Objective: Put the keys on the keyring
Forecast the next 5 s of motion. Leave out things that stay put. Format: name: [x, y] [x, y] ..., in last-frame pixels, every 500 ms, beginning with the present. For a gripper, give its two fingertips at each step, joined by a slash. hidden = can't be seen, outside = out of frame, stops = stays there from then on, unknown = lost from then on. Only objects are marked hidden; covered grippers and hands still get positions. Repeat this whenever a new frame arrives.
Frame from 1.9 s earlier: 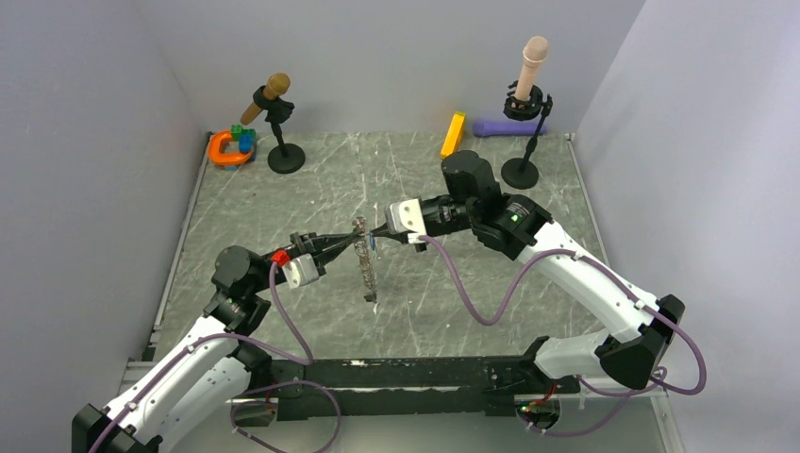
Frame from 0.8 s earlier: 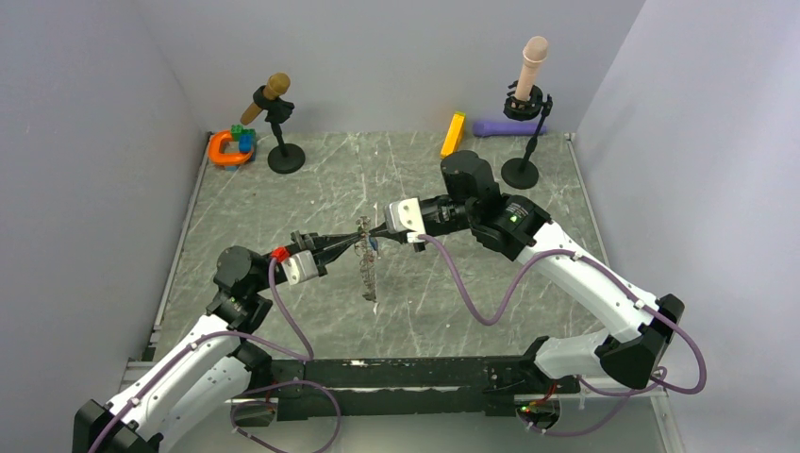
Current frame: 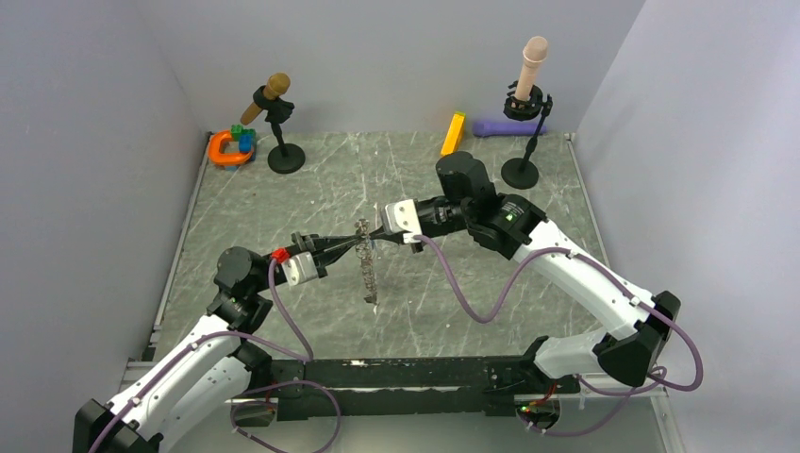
large metal keyring with keys: [366, 260] [366, 260] [368, 262] [368, 261] [366, 256] [364, 251] [364, 247] [368, 243] [370, 252] stops
robot's left gripper: [365, 236]/[365, 236] [365, 237]/[365, 237] [368, 235]/[368, 235] [368, 235]/[368, 235] [366, 231]/[366, 231] [362, 221]/[362, 221] [359, 213]/[359, 213] [364, 211]/[364, 211] [368, 221]/[368, 221] stops
robot's right gripper: [369, 237]/[369, 237] [369, 237]/[369, 237] [372, 238]/[372, 238] [373, 239]/[373, 239] [373, 238]/[373, 238] [371, 229]/[371, 229] [367, 224]/[367, 224] [374, 241]/[371, 227] [386, 207]/[386, 193] [378, 225]/[377, 213] [375, 224]/[374, 215]

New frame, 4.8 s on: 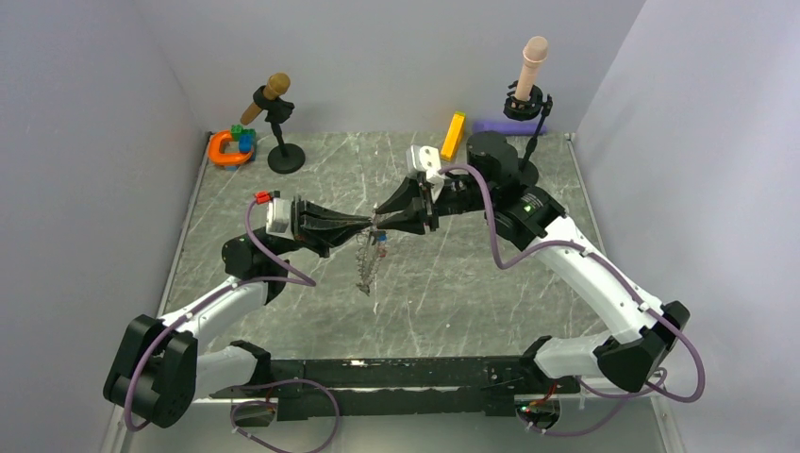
large metal keyring with keys: [369, 254] [370, 254] [372, 253] [381, 256] [402, 263] [410, 262] [413, 264] [413, 263] stops
robot's left gripper: [371, 221]/[371, 221] [371, 219]/[371, 219] [370, 218]/[370, 218] [360, 207]/[364, 235] [370, 212]/[374, 241] [391, 223]/[393, 240] [412, 231]/[414, 244] [412, 232]/[414, 241] [413, 240]/[413, 240] [414, 241]/[414, 241] [405, 237]/[405, 237]
robot's right gripper: [376, 225]/[375, 213] [374, 223]/[374, 218] [374, 222]/[374, 222] [389, 228]/[389, 228] [407, 238]/[407, 238] [420, 241]/[420, 241] [420, 241]/[420, 241] [418, 239]/[418, 239] [417, 240]/[417, 240] [418, 241]/[418, 241] [420, 234]/[418, 221]

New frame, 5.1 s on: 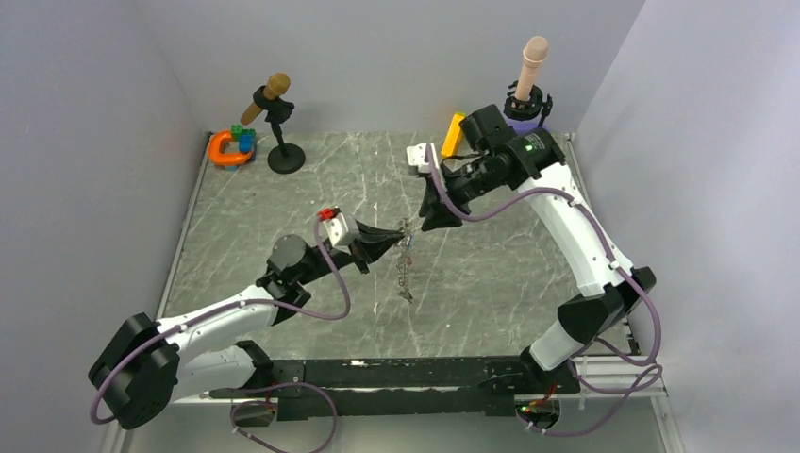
large metal keyring with keys: [405, 259] [404, 234] [404, 232] [403, 230] [402, 231] [402, 231] [403, 232] [404, 234] stops
robot's left gripper: [403, 233]/[403, 233] [400, 209]/[400, 209] [399, 205]/[399, 205] [397, 203]/[397, 203] [397, 203]/[397, 203] [397, 203]/[397, 203] [398, 203]/[398, 203] [398, 202]/[398, 202] [399, 205]/[399, 205] [399, 205]/[399, 205] [392, 198]/[398, 212]
robot's right gripper: [422, 228]/[420, 217] [413, 203]/[411, 192] [409, 200]/[408, 194] [410, 200]/[408, 189] [408, 200]/[407, 193] [406, 200]/[406, 200] [406, 202]/[406, 202] [406, 213]/[405, 206] [405, 204]/[404, 198] [404, 204]/[404, 204] [407, 209]/[407, 209]

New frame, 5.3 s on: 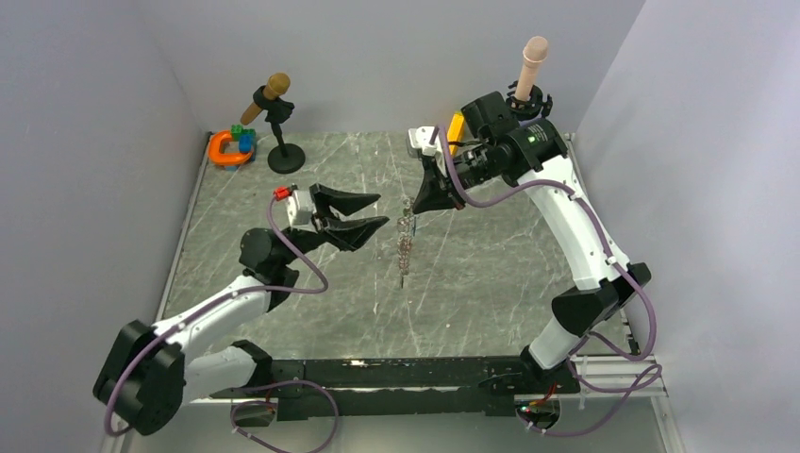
robot's left gripper: [380, 196]/[388, 216] [388, 202]/[392, 221] [404, 209]/[405, 224] [414, 217]/[415, 226] [417, 220]/[417, 220] [415, 222]/[416, 226] [416, 221]/[416, 221] [415, 223]/[415, 223] [416, 221]/[416, 223] [411, 222]/[411, 222] [397, 212]/[397, 212]

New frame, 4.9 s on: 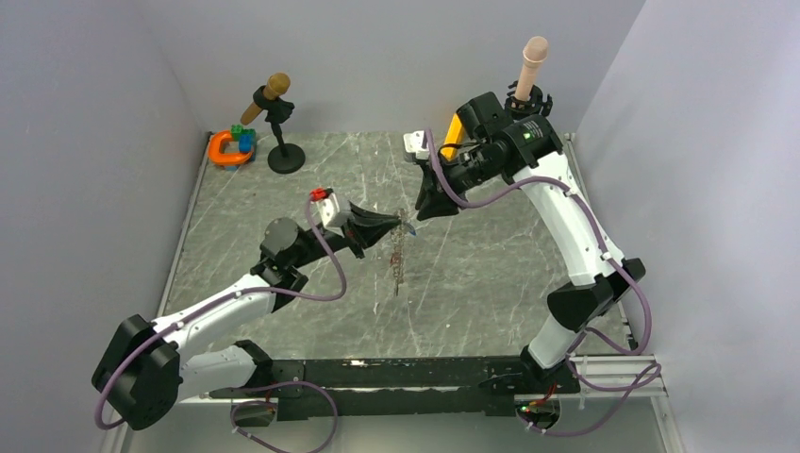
large metal keyring with keys: [399, 252] [401, 219] [407, 188] [409, 197] [405, 202] [407, 201] [407, 200] [401, 199] [397, 207] [403, 208] [398, 216]
robot's left gripper: [400, 218]/[400, 218] [399, 191]/[399, 191] [402, 150]/[402, 150] [403, 160]/[403, 160] [404, 164]/[404, 164] [404, 164]/[404, 164] [403, 163]/[403, 163] [402, 164]/[402, 164] [401, 167]/[401, 167] [402, 168]/[402, 168] [400, 166]/[402, 173]
robot's right gripper: [417, 218]/[415, 210] [417, 187]/[416, 177] [443, 132]/[443, 124] [426, 157]/[423, 150] [418, 167]/[415, 160] [414, 168]/[412, 165] [413, 168]/[413, 168] [405, 177]/[405, 177] stops

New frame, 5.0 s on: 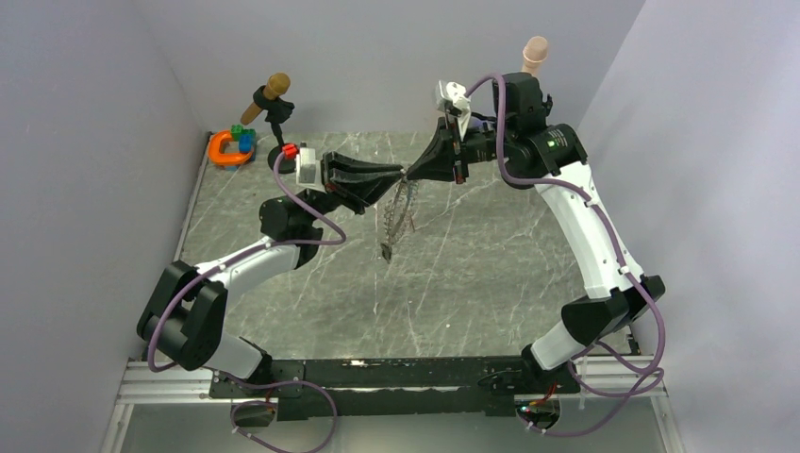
large metal keyring with keys: [398, 215] [412, 221] [429, 241] [429, 243] [428, 241] [427, 240] [423, 240] [410, 236] [402, 217] [406, 211] [406, 210]
robot's left gripper: [401, 167]/[402, 172] [383, 171]/[390, 193] [403, 205]/[410, 229] [421, 207]/[425, 218] [427, 208]/[430, 216] [429, 210]/[430, 213] [428, 213]/[428, 213] [410, 207]/[410, 207] [399, 182]/[399, 182] [400, 177]/[400, 177] [401, 175]/[401, 175]
robot's right gripper: [406, 174]/[406, 174] [419, 194]/[419, 194] [434, 207]/[434, 207] [434, 212]/[434, 212] [432, 213]/[432, 213] [432, 214]/[432, 214] [431, 215]/[431, 211] [433, 214]/[433, 205] [423, 191]/[421, 182] [418, 177]/[414, 170] [419, 175]/[414, 168]

